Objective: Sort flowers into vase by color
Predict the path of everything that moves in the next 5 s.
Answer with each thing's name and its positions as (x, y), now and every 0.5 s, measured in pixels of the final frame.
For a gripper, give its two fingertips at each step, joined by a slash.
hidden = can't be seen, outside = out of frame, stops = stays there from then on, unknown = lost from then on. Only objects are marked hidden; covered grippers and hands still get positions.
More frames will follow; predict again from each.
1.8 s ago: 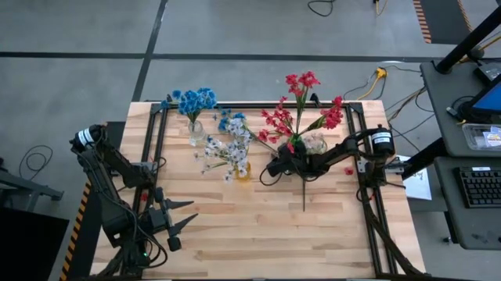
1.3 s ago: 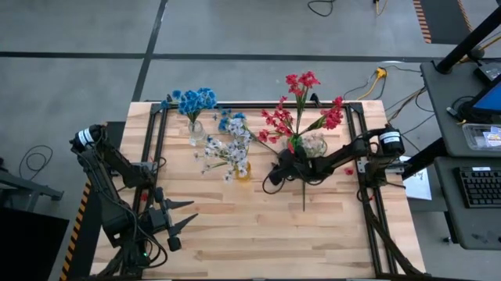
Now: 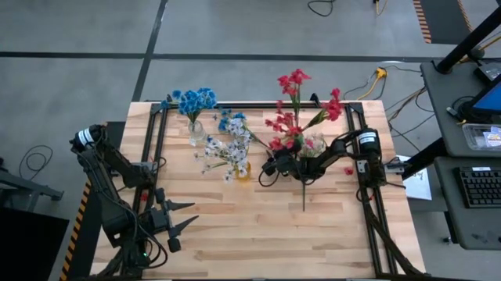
blue flower bunch: (243, 133) (243, 133) (243, 133) (243, 133) (243, 133) (241, 137) (253, 151) (258, 157) (262, 162) stops
robot's right gripper: (267, 150)/(274, 144) (267, 154)/(274, 149) (266, 159)/(272, 153) (260, 153)/(266, 146) (264, 154)/(269, 149) (267, 160)/(267, 160) (282, 171)/(282, 171) (294, 188)/(294, 188) (292, 193)/(295, 186) (272, 179)/(277, 169) (276, 178)/(279, 174)

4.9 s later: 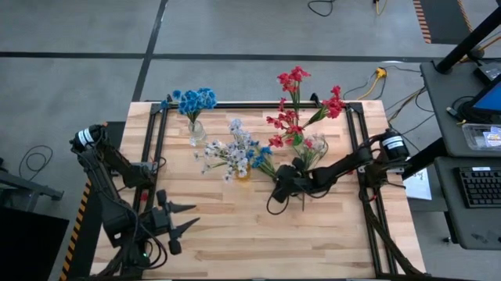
blue flower bunch: (262, 162) (265, 163) (272, 180) (268, 216) (249, 238) (232, 242) (226, 235) (214, 219) (174, 169) (142, 117) (149, 118)
robot's left gripper: (196, 207)/(199, 217) (197, 205)/(200, 216) (198, 205)/(202, 216) (212, 212)/(215, 226) (228, 229)/(229, 245) (250, 229)/(248, 246) (252, 231)/(252, 234) (246, 222)/(246, 222) (204, 176)/(204, 176) (166, 128)/(166, 128) (154, 108)/(154, 108)
robot's right gripper: (275, 178)/(279, 172) (280, 176)/(280, 175) (295, 182)/(295, 182) (301, 222)/(301, 222) (278, 229)/(278, 229) (253, 237)/(253, 236) (251, 236)/(250, 234) (254, 232)/(251, 218) (262, 226)/(259, 210) (260, 221)/(257, 205) (258, 218)/(256, 202)

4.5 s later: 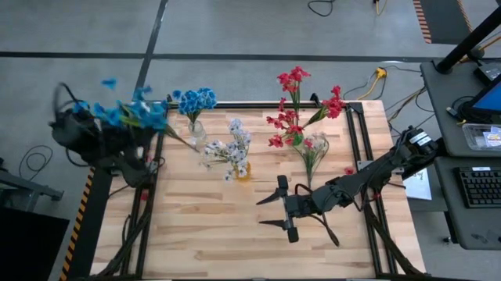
blue flower bunch: (142, 117) (149, 118) (156, 119) (163, 114) (168, 104) (174, 100) (177, 98) (180, 100) (182, 104) (182, 110) (184, 113)
robot's left gripper: (166, 128)/(166, 128) (154, 108)/(154, 108) (163, 117)/(163, 117) (174, 121)/(174, 121) (179, 107)/(179, 107) (183, 103)/(184, 103) (184, 102)/(184, 102) (187, 104)/(187, 104) (189, 109)/(189, 109) (190, 114)/(190, 114) (190, 114)/(194, 116)
robot's right gripper: (260, 221)/(257, 205) (258, 218)/(256, 202) (255, 211)/(254, 195) (254, 205)/(253, 190) (253, 202)/(253, 187) stops

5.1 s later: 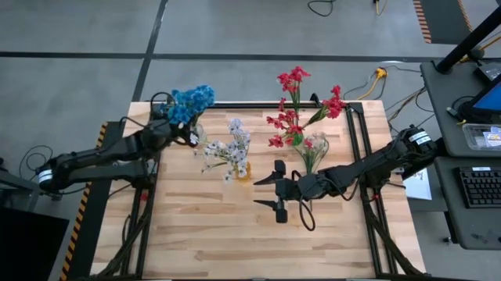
white flower bunch: (313, 158) (313, 158) (313, 158) (313, 158) (313, 158) (313, 158) (317, 164) (323, 171) (323, 171) (320, 172) (315, 174)
robot's left gripper: (189, 115)/(193, 118) (181, 122)/(189, 128) (163, 132)/(173, 138) (157, 143)/(165, 147) (162, 137)/(168, 143) stops
robot's right gripper: (254, 200)/(254, 185) (254, 200)/(254, 185) (255, 200)/(255, 185) (281, 191)/(285, 180) (310, 177)/(320, 170) (303, 172)/(314, 166) (307, 187)/(315, 181) (329, 194)/(336, 187) (323, 180)/(334, 173) (319, 186)/(331, 180) (321, 187)/(322, 186)

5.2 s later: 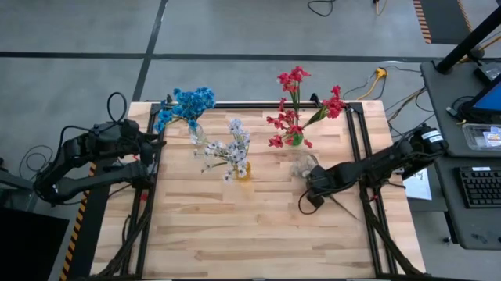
white flower bunch: (313, 176) (292, 190) (278, 198) (274, 200) (274, 202) (283, 197) (310, 157) (305, 164) (287, 157) (268, 152) (245, 154)
robot's left gripper: (161, 137)/(167, 143) (162, 131)/(168, 137) (164, 120)/(166, 129) (166, 127)/(166, 135) (159, 139)/(151, 147) (170, 162)/(158, 172) (175, 176)/(166, 185) (173, 174)/(167, 183) (174, 169)/(169, 179) stops
robot's right gripper: (322, 192)/(322, 192) (303, 202)/(303, 201) (286, 210)/(286, 210) (282, 210)/(282, 210) (281, 211)/(281, 211) (285, 207)/(285, 207) (300, 164)/(300, 164) (287, 174)/(287, 173) (267, 166)/(267, 166) (253, 161)/(253, 161) (240, 162)/(240, 162)

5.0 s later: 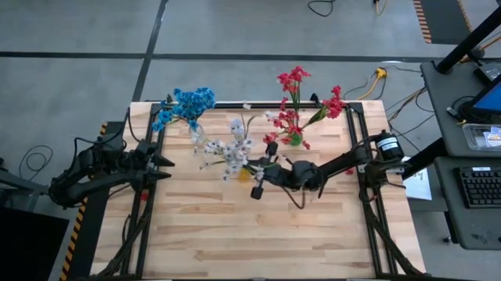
robot's left gripper: (175, 166)/(172, 176) (175, 165)/(172, 175) (175, 164)/(173, 174) (175, 164)/(172, 174) (175, 164)/(172, 174) (175, 164)/(172, 174) (175, 164)/(172, 174) (175, 164)/(173, 174) (175, 162)/(173, 172) (176, 156)/(175, 165) (178, 154)/(176, 163)
robot's right gripper: (240, 162)/(240, 162) (238, 163)/(238, 163) (238, 164)/(238, 164) (237, 165)/(237, 165) (237, 166)/(237, 166) (237, 171)/(239, 163) (241, 175)/(246, 165) (263, 180)/(269, 173) (279, 182)/(288, 174) (283, 198)/(291, 187) (286, 219)/(286, 206)

